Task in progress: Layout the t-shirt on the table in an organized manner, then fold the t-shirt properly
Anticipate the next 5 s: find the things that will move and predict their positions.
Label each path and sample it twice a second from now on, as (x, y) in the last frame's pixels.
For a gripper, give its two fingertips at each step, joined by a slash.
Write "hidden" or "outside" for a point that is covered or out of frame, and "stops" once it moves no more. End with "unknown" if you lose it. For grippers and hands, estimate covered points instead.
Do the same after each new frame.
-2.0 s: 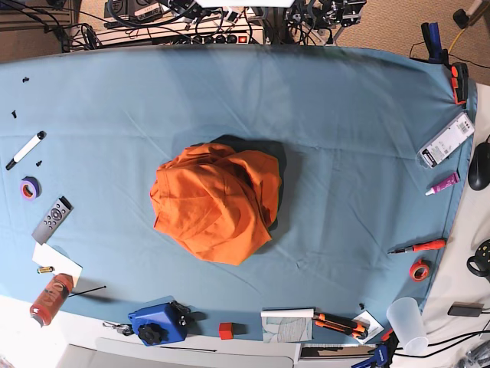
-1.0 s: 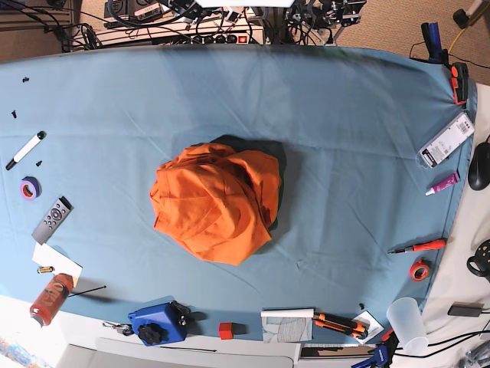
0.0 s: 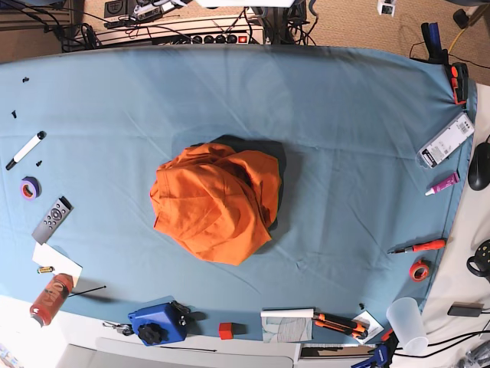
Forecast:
robot's left gripper: outside outside outside outside (401, 52)/(400, 52) (391, 118)/(372, 113) (380, 134)/(357, 124) (377, 137)/(354, 127) (377, 140)/(354, 131) stops
robot's right gripper: outside outside (120, 9)/(119, 9) (117, 47)/(117, 47) (110, 76)/(109, 76) (99, 102)/(82, 110) (144, 163)/(126, 171) (173, 192)/(157, 197) (171, 188)/(171, 188) (123, 212)/(122, 212) (143, 175)/(126, 180)

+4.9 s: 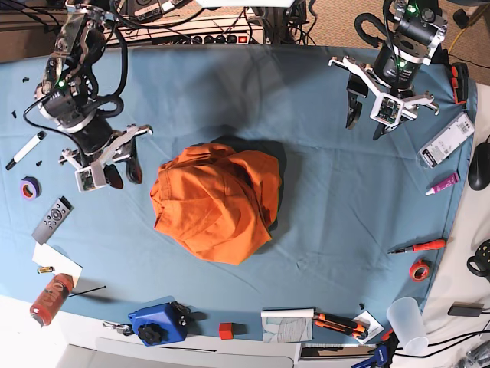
orange t-shirt: (217, 200) (218, 200) (218, 200) (219, 200) (209, 199) (161, 196) (142, 194) (133, 193) stops
robot's left gripper: (377, 141)/(354, 131) (377, 141)/(354, 131) (376, 141)/(352, 131) (376, 141)/(352, 131) (376, 141)/(352, 131) (344, 137)/(322, 123) (276, 160)/(255, 144) (208, 175)/(192, 158) (194, 186)/(179, 171) (182, 182)/(181, 181) (216, 203)/(187, 180)
robot's right gripper: (141, 173)/(126, 178) (144, 193)/(127, 198) (187, 188)/(173, 193) (196, 187)/(194, 188) (164, 200)/(163, 200) (78, 194)/(77, 194) (59, 193)/(58, 193) (43, 204)/(42, 204) stops

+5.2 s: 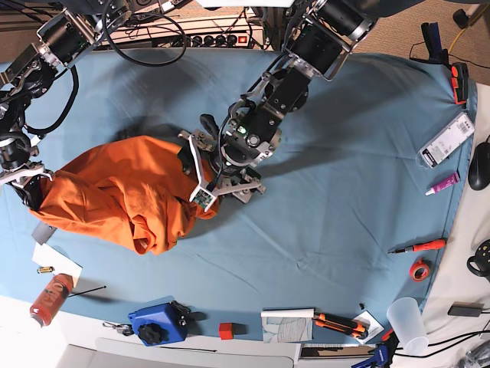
orange t-shirt: (132, 193) (132, 192) (132, 205) (205, 205) (261, 208) (243, 217) (234, 222) (228, 224) stops
robot's left gripper: (219, 198)/(188, 177) (200, 179)/(187, 169) (206, 197)/(203, 195) (313, 200)/(309, 199) (412, 201)/(408, 201) (361, 247)/(358, 245) (354, 297)/(332, 292) (338, 245)/(318, 238) (327, 230)/(308, 225) (318, 232)/(318, 231) (319, 261)/(318, 261)
robot's right gripper: (43, 203)/(42, 203) (44, 201)/(43, 201) (49, 220)/(48, 220) (83, 248)/(82, 248) (141, 293)/(141, 293) (90, 282)/(89, 282) (93, 289)/(90, 288) (87, 279)/(79, 276) (93, 256)/(85, 254) (96, 235)/(88, 233) (70, 232)/(64, 229)

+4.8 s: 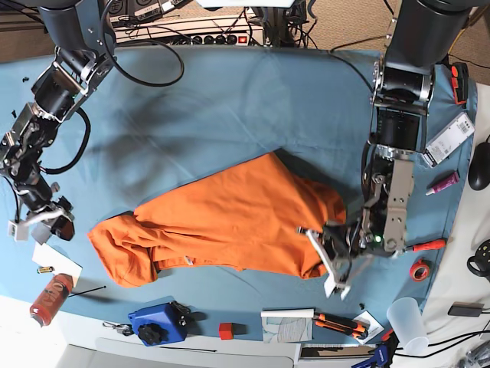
orange t-shirt: (229, 224) (229, 221) (235, 212) (252, 185) (258, 179) (258, 179) (259, 179) (254, 180) (253, 172) (258, 168) (260, 166)
robot's left gripper: (321, 251)/(320, 251) (309, 238)/(309, 238) (314, 166)/(314, 166) (339, 93)/(338, 92) (343, 83)/(343, 82) (343, 84)/(342, 83) (343, 85)/(342, 85) (343, 88)/(343, 88) (395, 104)/(394, 103) (425, 110)/(424, 110) (406, 108)/(406, 108)
robot's right gripper: (77, 234)/(71, 231) (72, 231)/(65, 228) (85, 213)/(79, 211) (94, 190)/(86, 186) (124, 202)/(111, 202) (131, 202)/(117, 202) (139, 195)/(138, 195) (122, 221)/(121, 221) (22, 206)/(22, 206) (22, 177)/(22, 177) (81, 162)/(63, 167)

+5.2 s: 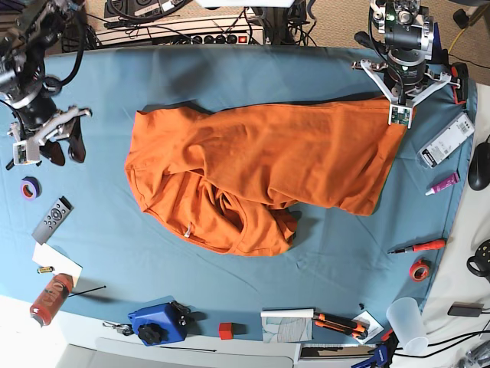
orange t-shirt: (260, 166) (260, 166) (260, 166) (261, 170) (261, 186) (288, 187) (331, 174) (331, 173) (331, 173) (332, 175) (340, 184)
robot's left gripper: (406, 110)/(406, 110) (406, 110)/(406, 110) (406, 110)/(405, 110) (406, 110)/(406, 110) (438, 169)/(438, 169) outside outside (477, 215)/(476, 216) (475, 215)/(474, 215) (474, 215)/(473, 215) (473, 209)/(473, 209)
robot's right gripper: (86, 152)/(69, 156) (159, 132)/(147, 134) (165, 126)/(165, 126) (146, 167)/(145, 167) (63, 203)/(62, 203) (17, 261)/(16, 261) (66, 254)/(66, 254) (260, 158)/(248, 176) (300, 116)/(296, 138) (294, 136)/(294, 138) (292, 200)/(291, 202)

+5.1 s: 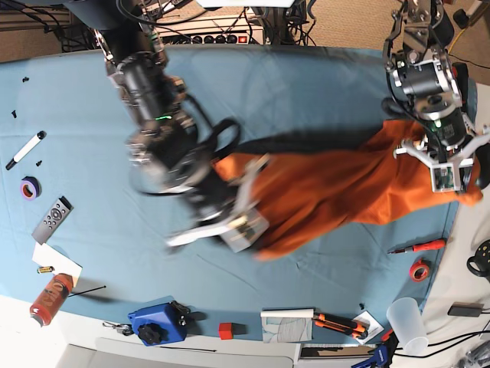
orange t-shirt: (341, 186) (300, 196) (279, 212) (263, 242) (252, 245) (237, 242) (223, 239) (221, 237) (222, 237) (226, 233) (230, 230)
robot's left gripper: (468, 201)/(467, 201) (474, 177)/(473, 177) (472, 245)/(472, 245) (483, 281)/(482, 281) (472, 290)/(471, 290) (371, 297)/(370, 296) (354, 346)/(342, 345) (355, 336)/(332, 335) (355, 337)/(331, 336) (352, 332)/(329, 330) (362, 332)/(341, 328)
robot's right gripper: (266, 230)/(265, 232) (126, 248)/(124, 249) (79, 286)/(77, 286) (62, 334)/(60, 334) (54, 346)/(52, 345) (88, 289)/(87, 288) (74, 318)/(72, 318) (82, 321)/(71, 319) (88, 321)/(73, 320) (82, 313)/(67, 308) (85, 300)/(71, 297)

